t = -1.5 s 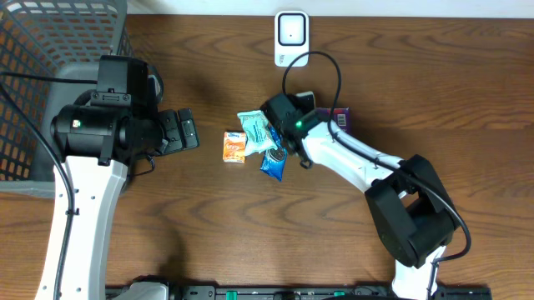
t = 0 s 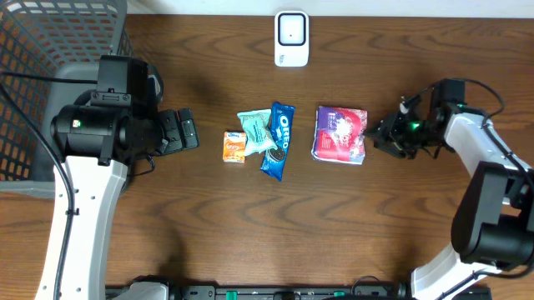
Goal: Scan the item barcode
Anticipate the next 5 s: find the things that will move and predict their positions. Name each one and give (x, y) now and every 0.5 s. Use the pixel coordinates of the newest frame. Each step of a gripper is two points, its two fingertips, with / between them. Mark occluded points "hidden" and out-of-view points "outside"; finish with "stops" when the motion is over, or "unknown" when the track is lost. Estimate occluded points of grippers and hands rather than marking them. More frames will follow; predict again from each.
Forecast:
purple and red packet: (340, 135) (337, 135) (334, 134) (330, 130) (324, 65) (295, 23) (329, 25) (363, 28) (391, 61) (419, 95) (446, 128)
right gripper: (367, 133)/(375, 143) (355, 133)/(362, 141) (343, 134)/(349, 139) (337, 130)/(343, 134) (332, 69)/(338, 75) (305, 28)/(308, 36) (338, 31)/(342, 39) (372, 35)/(376, 42) (382, 53)/(387, 59) (392, 71)/(398, 76) (402, 88)/(409, 93)

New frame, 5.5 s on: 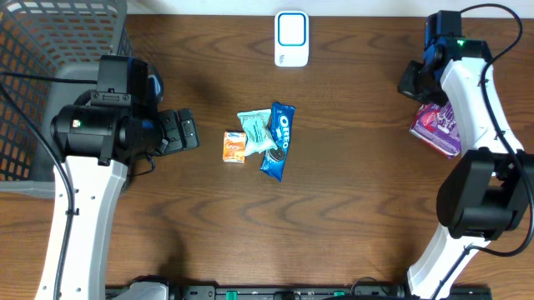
purple and red packet: (440, 127) (440, 128) (484, 137) (502, 143) (510, 147) (508, 146) (513, 145) (516, 145) (519, 145) stops
right gripper: (400, 88)/(409, 95) (399, 107)/(411, 117) (445, 125)/(458, 136) (461, 136)/(475, 147) (464, 139)/(479, 150) (456, 131)/(471, 143) (464, 131)/(476, 144) (423, 110)/(428, 126) (381, 89)/(381, 109) (343, 83)/(339, 104) (311, 100)/(308, 120)

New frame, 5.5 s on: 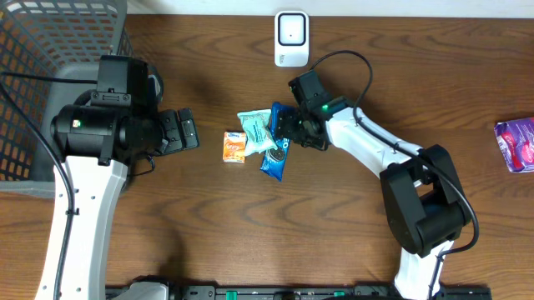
blue Oreo pack: (278, 141) (284, 140) (306, 139) (310, 140) (311, 141) (310, 141) (311, 140) (304, 128) (293, 113) (297, 121) (306, 129)
right gripper: (278, 116)/(276, 135) (287, 122)/(285, 141) (309, 119)/(305, 138) (302, 119)/(300, 141) (293, 141)/(305, 147) (291, 156)/(310, 150) (292, 156)/(310, 150) (294, 131)/(300, 138) (288, 111)/(290, 119) (294, 124)/(300, 129) (311, 127)/(317, 133)

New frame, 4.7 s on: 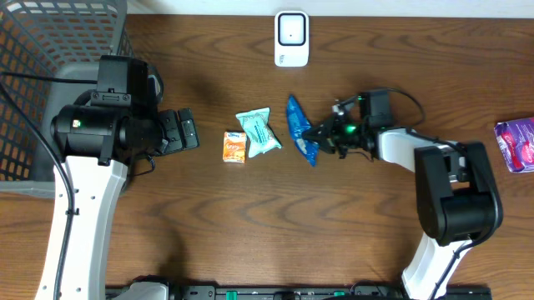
blue Oreo pack: (301, 130) (309, 129) (316, 128) (320, 134) (328, 142) (328, 142) (328, 142) (328, 142) (328, 142) (334, 141) (359, 114)
right gripper: (302, 134)/(308, 139) (318, 123)/(323, 130) (333, 111)/(337, 120) (325, 128)/(323, 140) (339, 112)/(334, 130) (328, 112)/(324, 129) (322, 111)/(321, 130) (317, 112)/(317, 133) (311, 126)/(313, 141) (320, 121)/(321, 138) (330, 123)/(345, 122)

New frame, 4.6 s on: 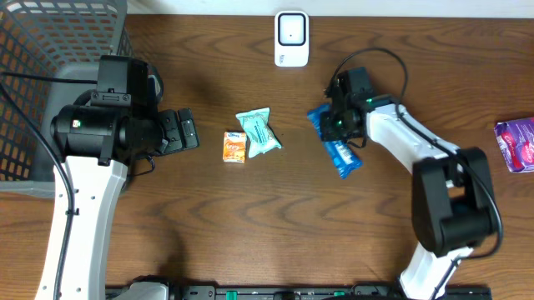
blue Oreo pack: (335, 141) (365, 107) (380, 135) (380, 135) (380, 135) (378, 135) (373, 134) (355, 132) (330, 130) (315, 129) (315, 130)
right gripper: (322, 120)/(323, 137) (332, 123)/(350, 118) (297, 150)/(315, 143) (340, 105)/(357, 117) (337, 126)/(354, 131) (335, 143)/(353, 142) (341, 140)/(358, 138) (336, 135)/(350, 134) (323, 129)/(331, 132) (319, 121)/(325, 127) (330, 112)/(337, 119)

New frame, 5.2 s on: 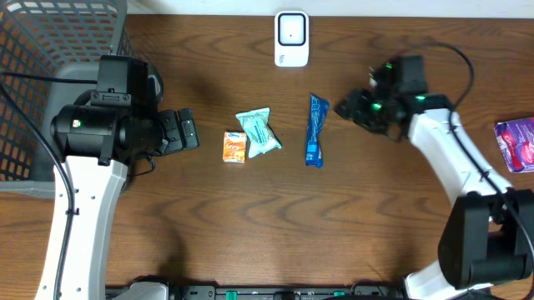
blue Oreo pack: (315, 131) (318, 130) (323, 129) (311, 109) (307, 130) (318, 138) (323, 139) (325, 140) (328, 140) stops
right gripper: (335, 108)/(342, 115) (309, 106)/(307, 125) (314, 115)/(311, 132) (307, 103)/(311, 111) (306, 129)/(312, 134) (338, 131)/(348, 139) (341, 122)/(346, 136) (327, 120)/(324, 139) (322, 128)/(320, 148) (317, 126)/(318, 147) (312, 126)/(315, 148)

